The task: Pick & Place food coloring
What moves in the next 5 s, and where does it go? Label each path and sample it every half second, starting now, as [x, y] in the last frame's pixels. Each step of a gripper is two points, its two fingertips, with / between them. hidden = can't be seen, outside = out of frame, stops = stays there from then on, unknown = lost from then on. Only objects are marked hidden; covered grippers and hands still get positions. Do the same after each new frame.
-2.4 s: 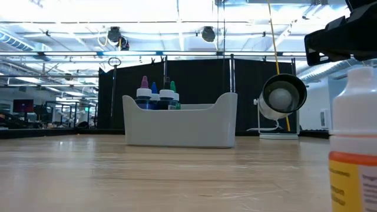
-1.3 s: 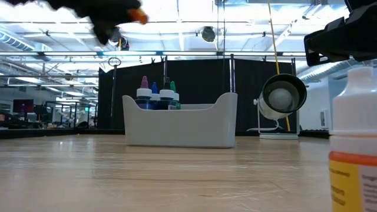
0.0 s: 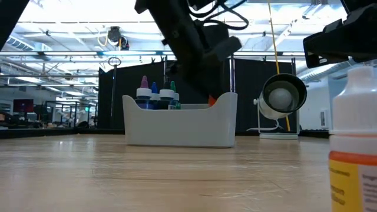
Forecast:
orange food coloring bottle: [213, 98] [212, 106] [210, 100] [207, 105] [203, 113] [204, 113] [204, 113] hidden hidden hidden hidden
robot's left gripper: [218, 97]/[223, 97] [217, 107]/[221, 108] [215, 103]/[217, 104] [215, 103]/[213, 104] [212, 118]/[210, 120] [215, 117]/[214, 119] [216, 118]/[214, 119] [212, 123]/[211, 126] [213, 122]/[212, 125] [219, 84]/[218, 85] outside

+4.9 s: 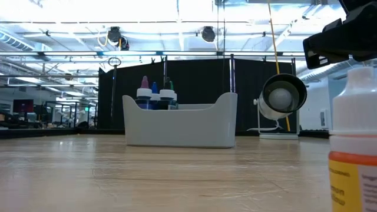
robot's left gripper: outside outside [105, 48]/[105, 48] [108, 51]/[107, 50] [109, 50]/[107, 49] [110, 44]/[108, 43] stops
robot's right gripper: [304, 44]/[304, 44] [307, 44]/[307, 44] [327, 32]/[327, 32] [311, 20]/[311, 20] outside outside [359, 3]/[268, 43] outside/[285, 55] outside/[282, 43] outside/[281, 110] [373, 125]/[290, 124]

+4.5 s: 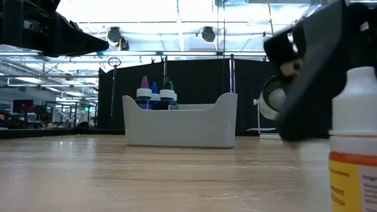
lemon yellow food coloring bottle: [357, 150] [357, 150] [358, 150] [211, 3] [194, 40] [197, 88] [196, 104] [195, 107] hidden hidden hidden
white plastic bin: [180, 124] [180, 124] [180, 124] [180, 124] [180, 124] [180, 124] [181, 124] [186, 124] [189, 124] stops
robot's left gripper: [110, 44]/[108, 43] [110, 44]/[108, 43] [110, 44]/[108, 43] [110, 44]/[108, 43] [109, 46]/[108, 45] [109, 46]/[108, 45] [114, 50]/[113, 50] stops
robot's right gripper: outside/[281, 110] [373, 125]/[290, 124] [334, 129]/[302, 128] outside [185, 54]/[187, 55] [188, 77]/[190, 78] [187, 99]/[189, 100] [188, 110]/[191, 110] [187, 109]/[191, 109] [188, 82]/[192, 83] [231, 0]/[231, 2]

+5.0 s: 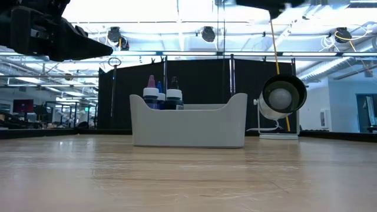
robot's left gripper: [114, 49]/[112, 49] [111, 36]/[109, 36] [117, 17]/[117, 17] [78, 8]/[77, 8] outside outside [73, 37]/[73, 37] [70, 37]/[70, 37] [69, 44]/[69, 44] [71, 62]/[70, 62] [72, 59]/[70, 59]
robot's right gripper: [231, 0]/[231, 2] [281, 39]/[281, 39] [285, 44]/[285, 44] [290, 42]/[290, 42] [305, 31]/[305, 31] [305, 22]/[305, 22] [305, 45]/[305, 45] [302, 62]/[302, 62] [292, 73]/[292, 73] [292, 79]/[292, 79] [292, 77]/[292, 77]

